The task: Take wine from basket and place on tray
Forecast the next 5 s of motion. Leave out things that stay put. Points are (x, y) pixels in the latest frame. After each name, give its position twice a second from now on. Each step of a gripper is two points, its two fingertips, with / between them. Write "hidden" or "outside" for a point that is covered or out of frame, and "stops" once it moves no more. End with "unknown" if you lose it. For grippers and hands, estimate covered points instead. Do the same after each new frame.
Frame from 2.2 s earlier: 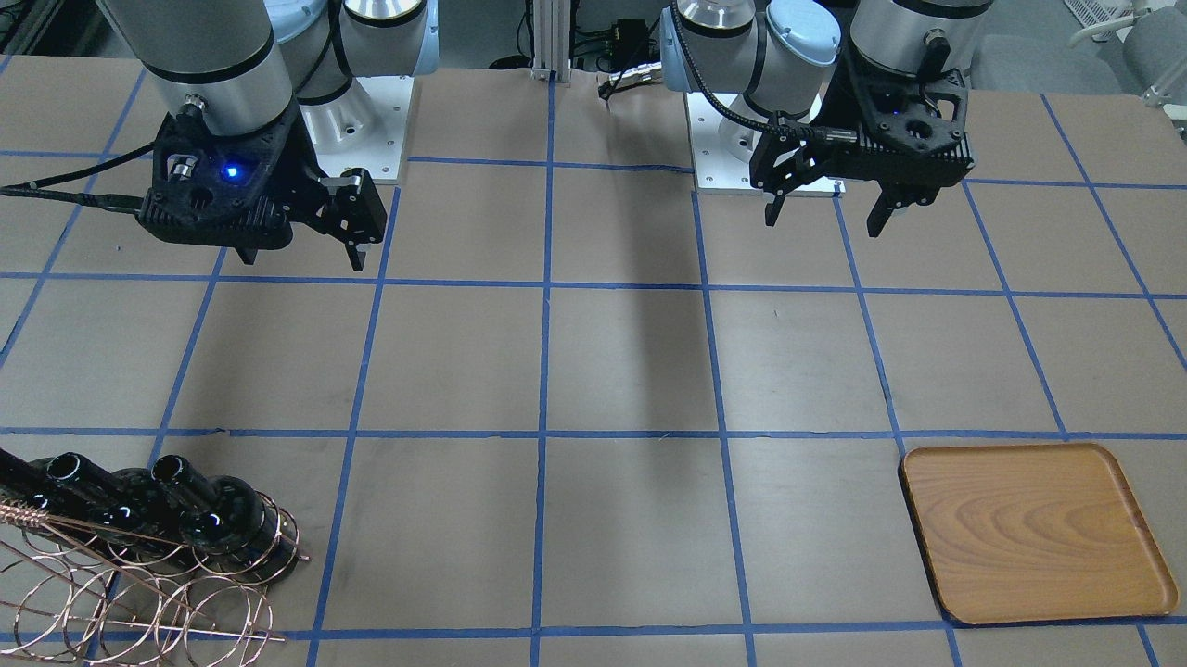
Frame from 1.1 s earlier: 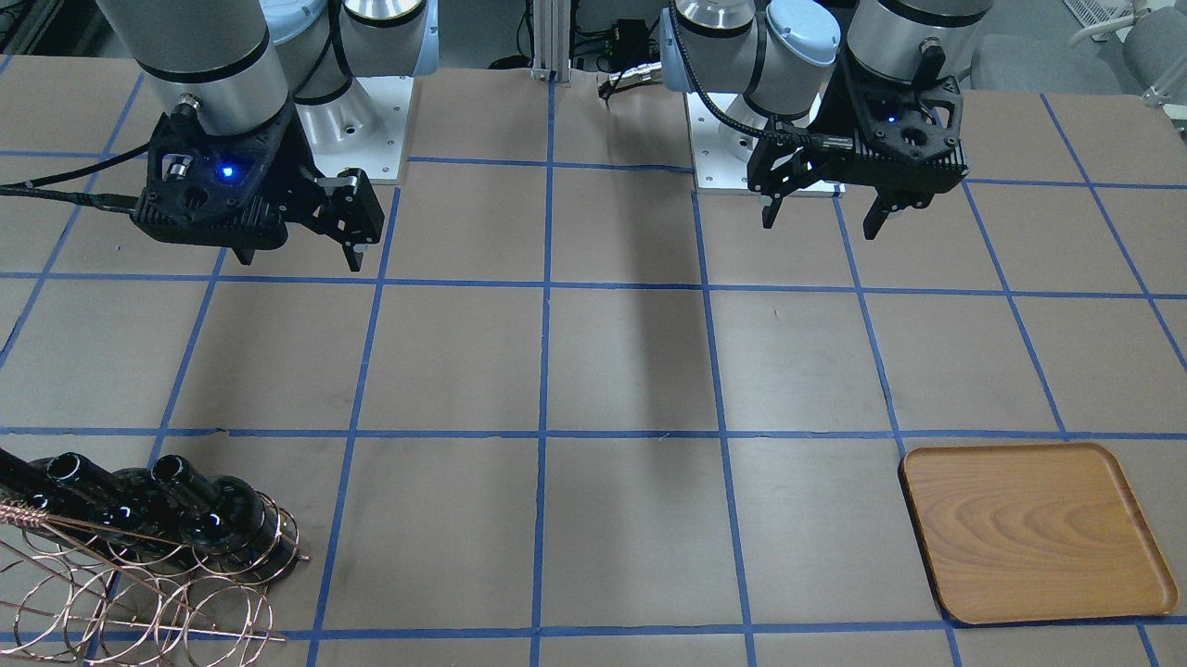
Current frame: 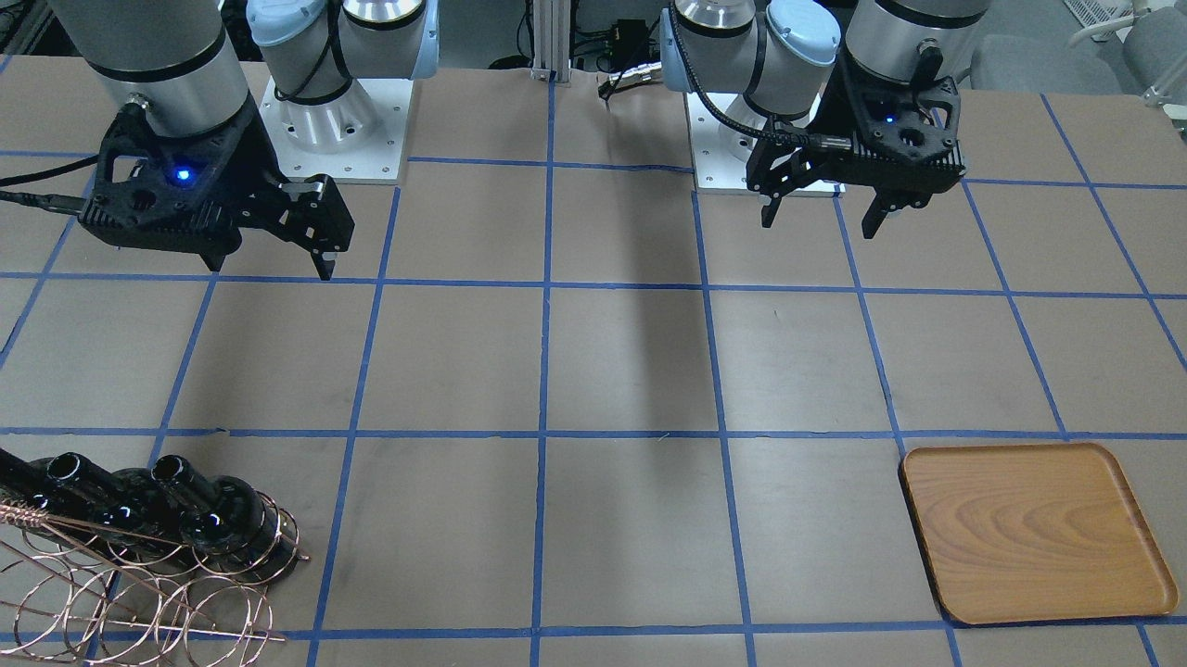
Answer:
dark wine bottle: (134, 508) (134, 508) (134, 508) (134, 508) (134, 508) (134, 508) (132, 506) (129, 501) (126, 497) (113, 461) (137, 404)
robot's right gripper: (325, 274)/(224, 266) (197, 300)/(84, 302) (99, 367)/outside (101, 434)/(0, 441) (106, 468)/(13, 473) (106, 484)/(30, 487) (112, 479)/(44, 483) (105, 476)/(69, 478) (102, 468)/(65, 471) (65, 416)/(25, 419) (58, 297)/(14, 300)

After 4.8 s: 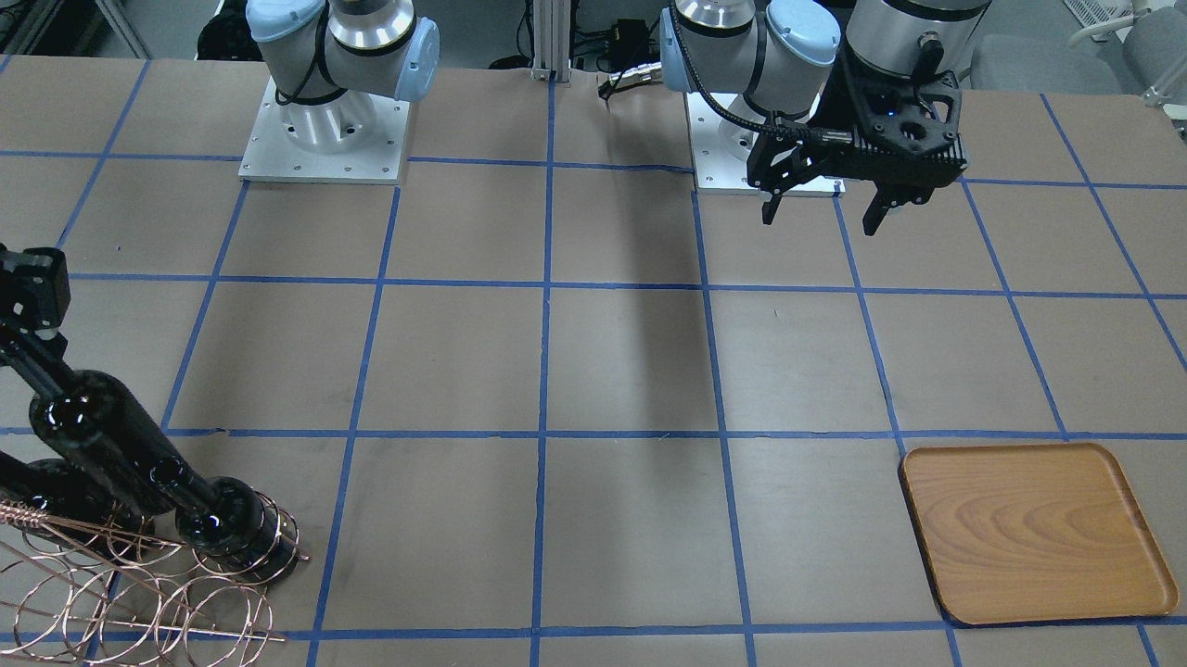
dark wine bottle: (104, 432) (172, 374) (244, 320) (415, 352) (498, 366) (532, 372) (562, 376) (565, 373) stops
robot's left gripper: (866, 222)/(772, 214) (867, 220)/(772, 212) (869, 218)/(774, 210) (876, 215)/(781, 207) (895, 198)/(799, 189) (930, 186)/(833, 176) (935, 187)/(839, 174) (934, 188)/(837, 174) (928, 190)/(832, 176) (925, 188)/(830, 177) (881, 196)/(789, 199)
robot's right gripper: (58, 360)/(15, 364) (67, 253)/(23, 256) (213, 249)/(173, 252) (425, 290)/(389, 290) (537, 329)/(504, 329) (568, 337)/(537, 335) (574, 332)/(544, 330) (576, 329)/(547, 326) (587, 325)/(540, 321) (599, 311)/(514, 304) (461, 329)/(364, 320)

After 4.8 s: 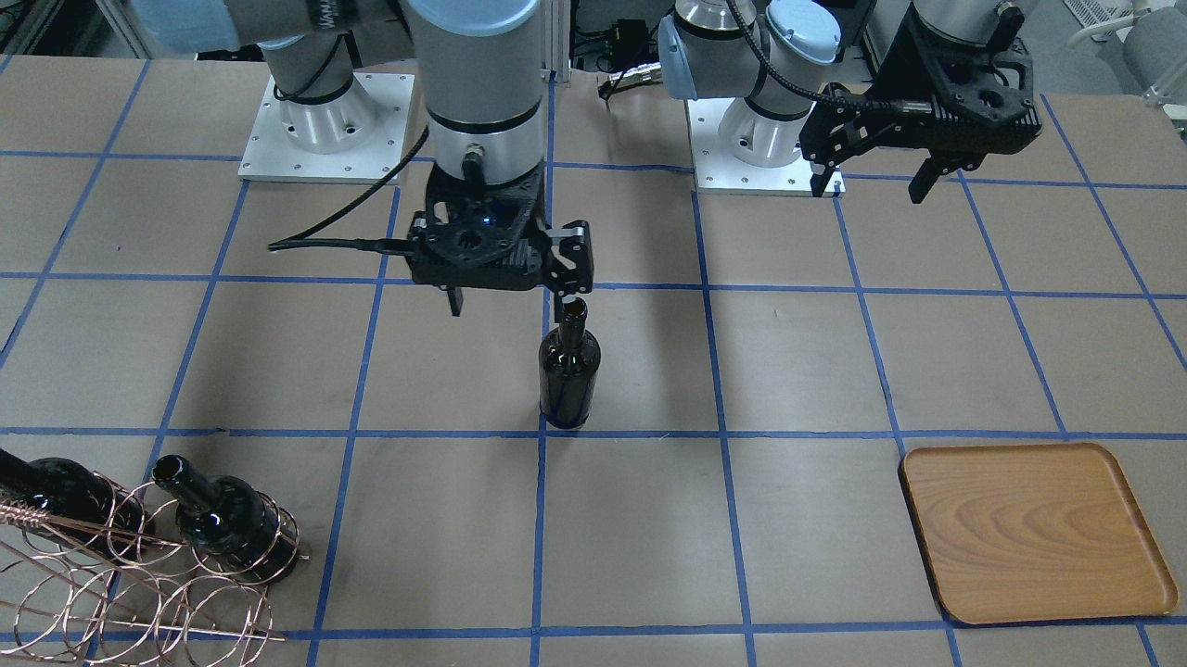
dark wine bottle: (569, 369) (569, 369) (569, 369) (569, 369) (569, 369) (565, 369) (560, 369) (563, 364) (628, 370) (767, 395) (891, 420)
robot's left gripper: (912, 189)/(819, 186) (824, 222)/(735, 229) (699, 279)/(614, 289) (644, 300)/(564, 311) (621, 304)/(543, 315) (606, 310)/(552, 319) (590, 308)/(549, 315) (584, 299)/(556, 303) (615, 293)/(586, 296) (759, 322)/(728, 324) (956, 353)/(924, 354)
robot's right gripper: (550, 318)/(458, 312) (371, 321)/(269, 309) (324, 297)/(218, 294) (326, 290)/(221, 290) (329, 288)/(225, 289) stops

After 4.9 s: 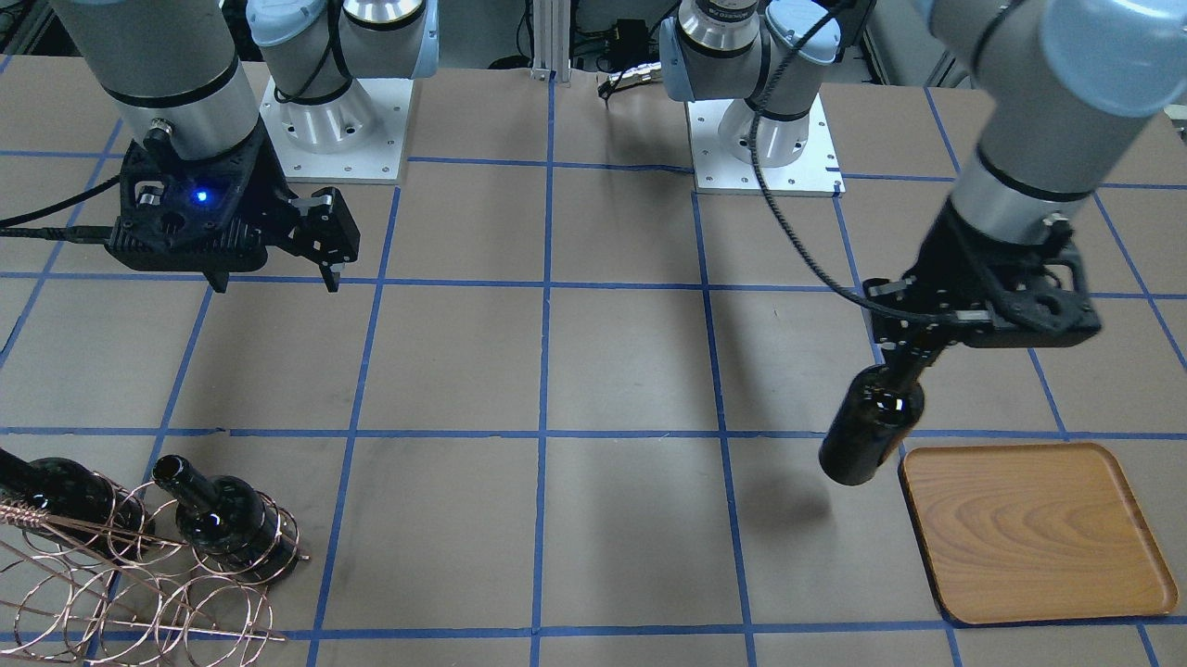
dark wine bottle: (877, 415) (946, 438) (1015, 461) (1031, 471) (1031, 475) stops
robot's left gripper: (916, 349)/(884, 350) (1066, 365)/(1035, 363) (1111, 404)/(1080, 401) (1112, 420)/(1082, 418) (1107, 426)/(1078, 424) (1110, 425)/(1081, 423) (1114, 426)/(1083, 424) (1129, 417)/(1080, 414) (1111, 368)/(1054, 366) (902, 311)/(843, 314) (828, 258)/(768, 258)

